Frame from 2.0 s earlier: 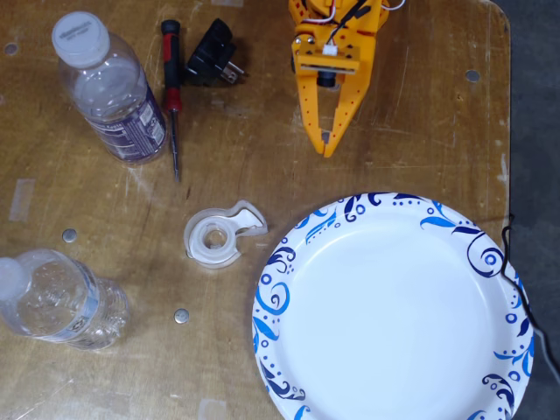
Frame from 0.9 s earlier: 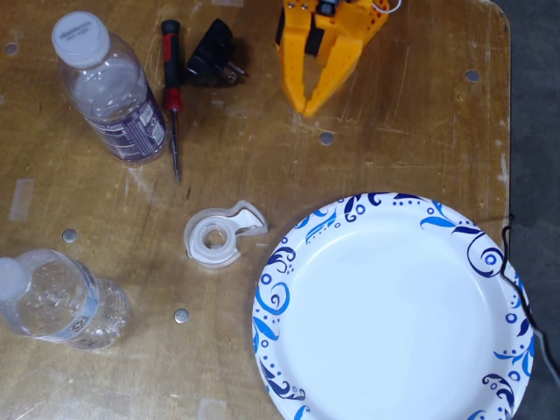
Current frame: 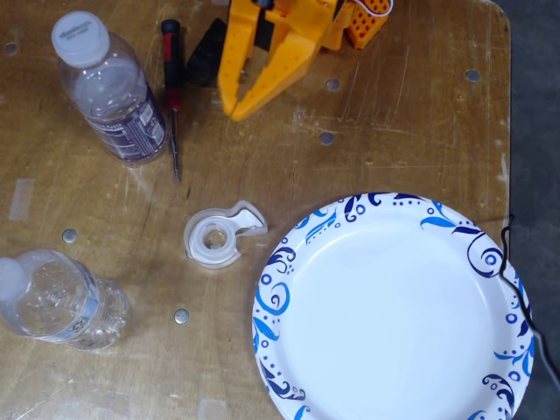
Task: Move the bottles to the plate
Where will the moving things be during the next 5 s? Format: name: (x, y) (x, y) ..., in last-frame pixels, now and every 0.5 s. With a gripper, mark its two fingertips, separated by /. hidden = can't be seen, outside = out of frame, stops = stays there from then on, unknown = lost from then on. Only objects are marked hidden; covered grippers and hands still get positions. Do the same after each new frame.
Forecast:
purple-labelled vitamin water bottle: (112, 93) (112, 93) (112, 93) (112, 93) (112, 93) (112, 93) (112, 93) (112, 93) (112, 94) (111, 98) (98, 95)
gripper: (228, 115)/(227, 114) (128, 160)/(127, 160) (73, 92)/(72, 91) (104, 27)/outside (82, 44)/(49, 3) (91, 80)/(58, 42) (72, 81)/(42, 43) (64, 79)/(42, 47) (65, 79)/(51, 60) (63, 77)/(52, 60) (52, 66)/(38, 49)

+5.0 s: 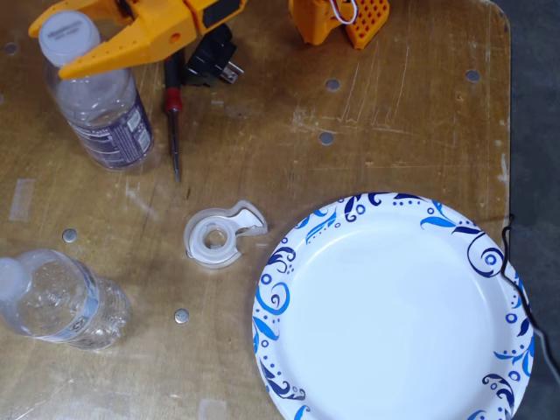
purple-labelled vitamin water bottle: (98, 95) (118, 127) (250, 145) (405, 217) (468, 253) (456, 249) (458, 250) (448, 253) (442, 255) (438, 260) (437, 262)
gripper: (52, 66)/(38, 49) (102, 99)/(75, 87) (285, 97)/(235, 101) (496, 199)/(445, 215) outside/(520, 259) (533, 257)/(490, 271) (525, 249)/(483, 265) (511, 253)/(469, 267) (506, 254)/(464, 268) (513, 251)/(450, 274) (536, 225)/(456, 263)

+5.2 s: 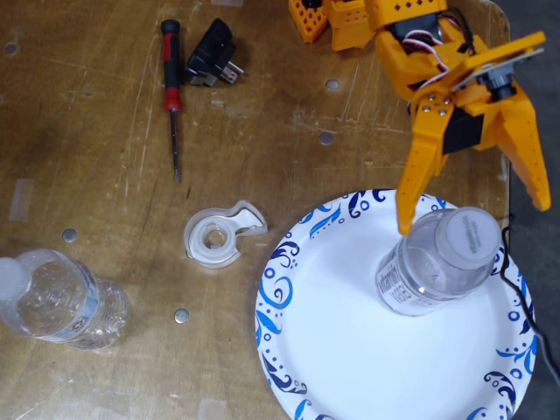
clear water bottle with blue label: (62, 299) (62, 299) (62, 299) (62, 299) (62, 299) (62, 299) (60, 297) (57, 295) (56, 293) (53, 284) (130, 234)
gripper: (531, 211)/(449, 253) (368, 180)/(282, 201) (144, 182)/(87, 169) (41, 278)/outside (7, 302)/outside (10, 321)/outside (10, 325)/outside outside outside outside (55, 213)/(41, 207)

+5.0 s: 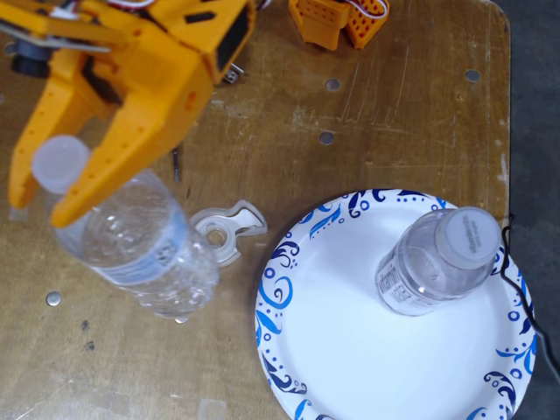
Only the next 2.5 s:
clear water bottle with blue label: (130, 234) (206, 247) (281, 259) (315, 265) (325, 268) (346, 271)
gripper: (55, 213)/(41, 207) (274, 248)/(253, 245) (310, 282)/(290, 280) (311, 277)/(293, 277) (335, 284)/(317, 284) (354, 287)/(336, 287)

